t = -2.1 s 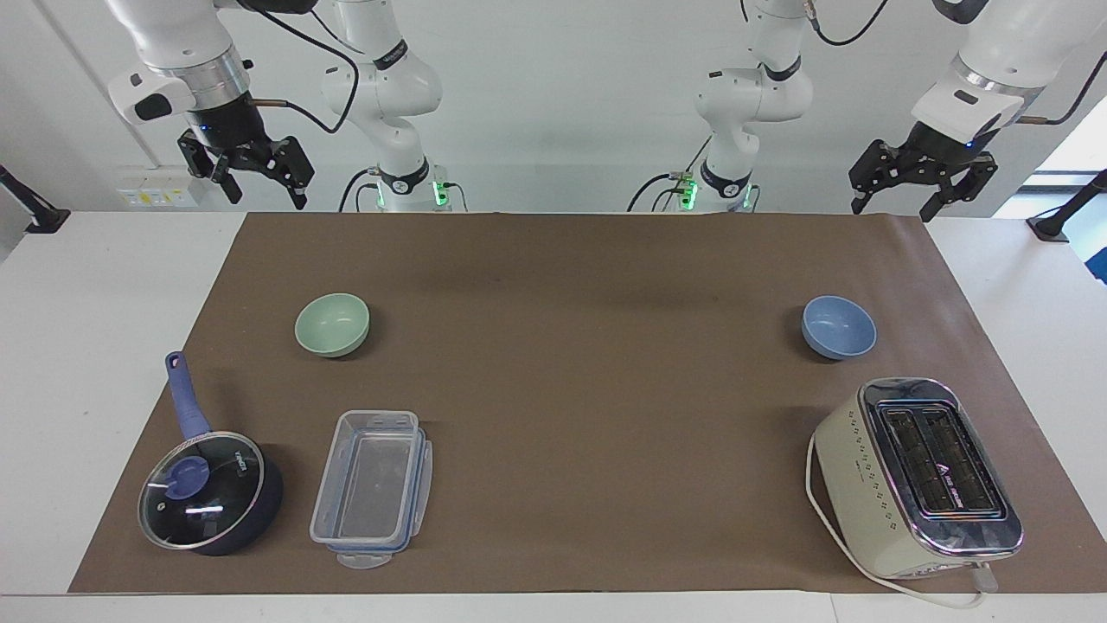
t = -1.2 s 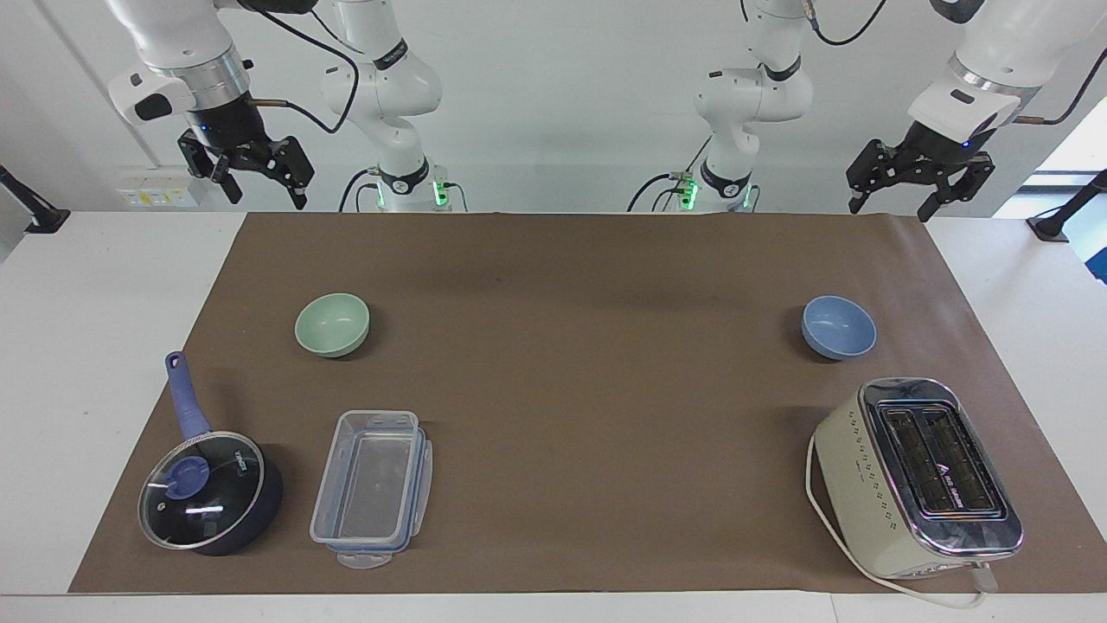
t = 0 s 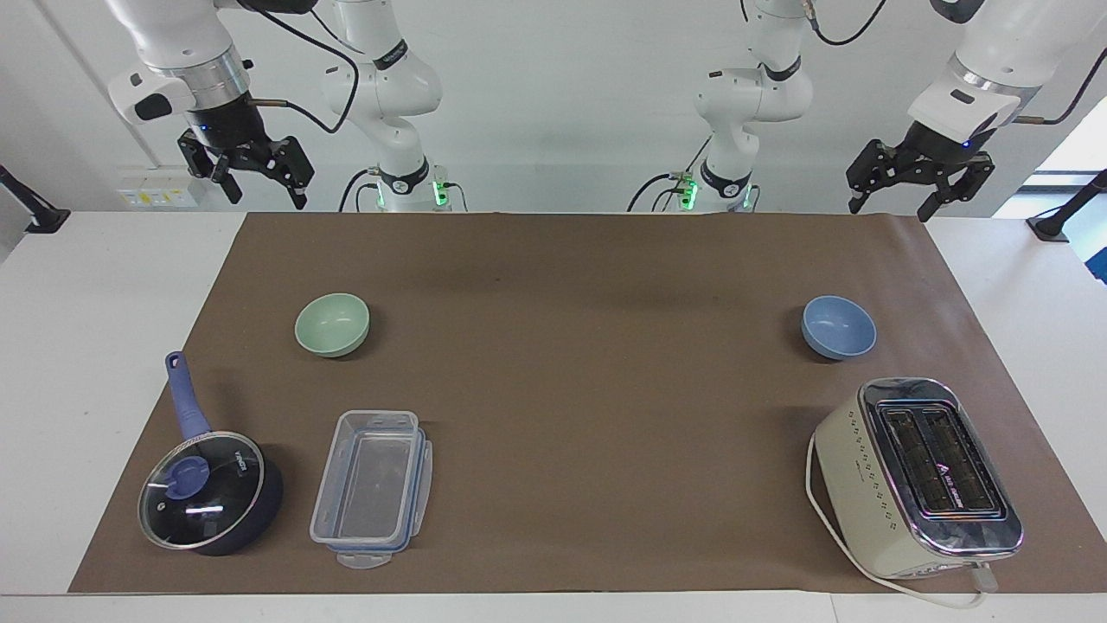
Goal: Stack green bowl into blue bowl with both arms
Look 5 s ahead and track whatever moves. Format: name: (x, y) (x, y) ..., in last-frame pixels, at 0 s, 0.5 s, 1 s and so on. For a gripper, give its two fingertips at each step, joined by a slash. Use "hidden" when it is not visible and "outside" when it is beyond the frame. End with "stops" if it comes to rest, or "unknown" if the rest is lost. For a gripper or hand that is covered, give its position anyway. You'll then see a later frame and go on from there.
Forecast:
robot's left gripper: (858, 209)/(922, 216) (858, 209)/(922, 216) (858, 209)/(922, 216) (859, 209)/(923, 216) (867, 211)/(930, 217) (872, 232)/(930, 235) (880, 275)/(933, 279) (872, 295)/(920, 301) (872, 318)/(916, 324) (858, 328)/(898, 335) (854, 335)/(884, 340)

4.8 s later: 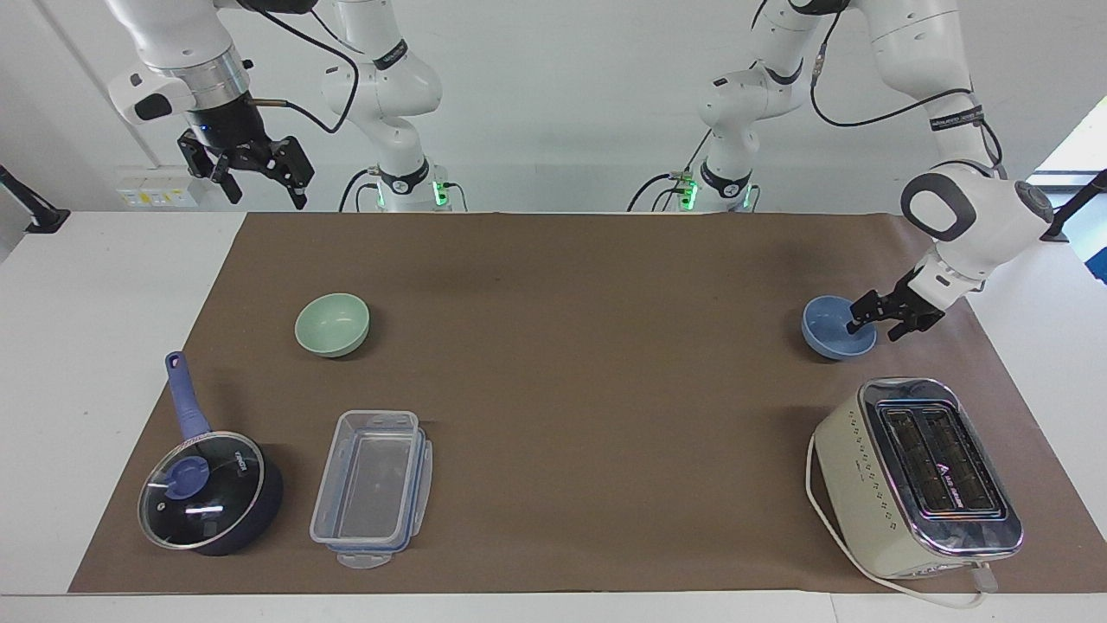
blue bowl: (839, 327) (839, 327) (837, 329) (831, 319) (766, 325) (675, 314) (626, 308) (607, 310) (600, 314) stops
robot's left gripper: (853, 332)/(892, 338) (860, 338)/(873, 340) (866, 339)/(868, 339) (859, 330)/(861, 331) (779, 337)/(781, 337) (694, 327)/(696, 328) (652, 315)/(654, 315) (639, 314)/(641, 315) (627, 319)/(629, 319) (615, 317)/(643, 318) (665, 304)/(713, 307)

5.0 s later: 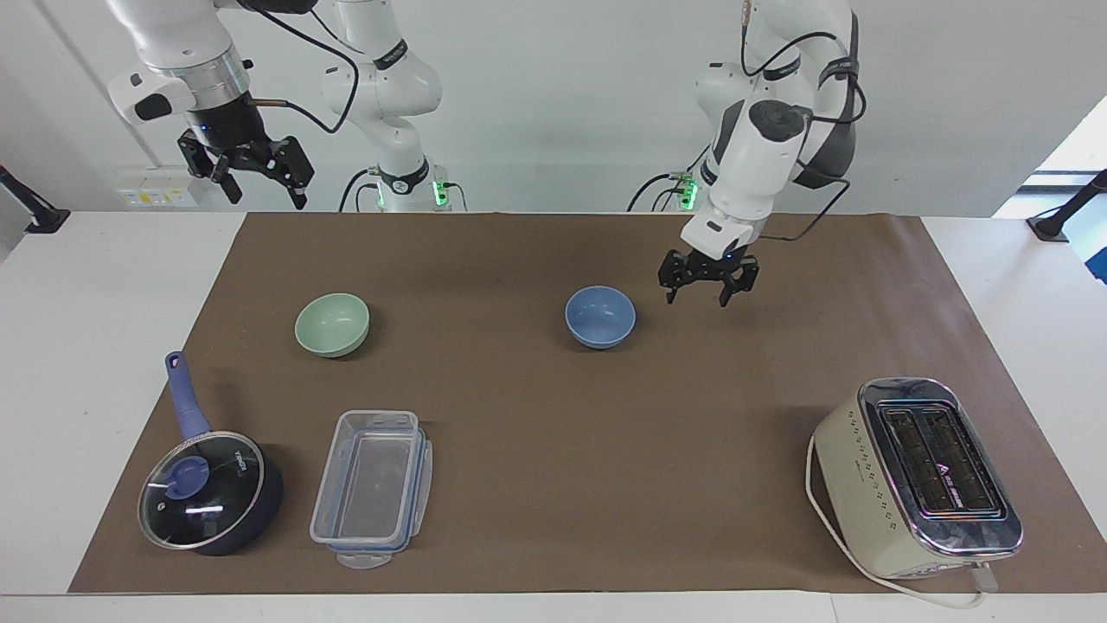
green bowl: (332, 324) (332, 324) (332, 324) (332, 324) (332, 324) (332, 324) (337, 321) (346, 309) (413, 297) (513, 295) (585, 297)
robot's left gripper: (672, 301)/(720, 304) (784, 258)/(843, 264) (843, 208)/(907, 216) (849, 201)/(915, 209) (849, 196)/(916, 204) (844, 198)/(909, 207) stops
robot's right gripper: (239, 199)/(300, 205) (243, 204)/(303, 209) (257, 297)/(314, 292) (272, 331)/(322, 320) (279, 329)/(326, 320) (293, 329)/(316, 325) (302, 327)/(305, 326) (298, 321)/(301, 321) (364, 306)/(367, 306) (473, 298)/(476, 298) (557, 299)/(560, 299)

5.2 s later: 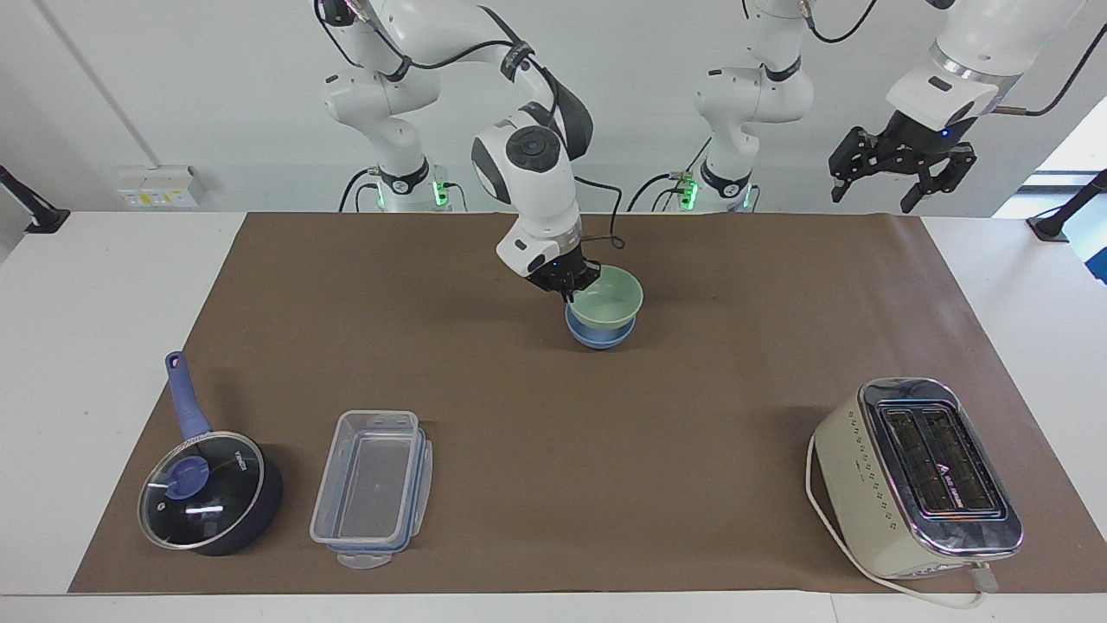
robot's right gripper: (568, 299)/(571, 299) (571, 308)/(573, 308) (570, 309)/(573, 309) (569, 312)/(574, 312) (552, 310)/(590, 310) (478, 312)/(529, 315) (416, 281)/(470, 289) (352, 230)/(410, 240) (260, 202)/(320, 210) (228, 199)/(287, 207) (232, 194)/(293, 198)

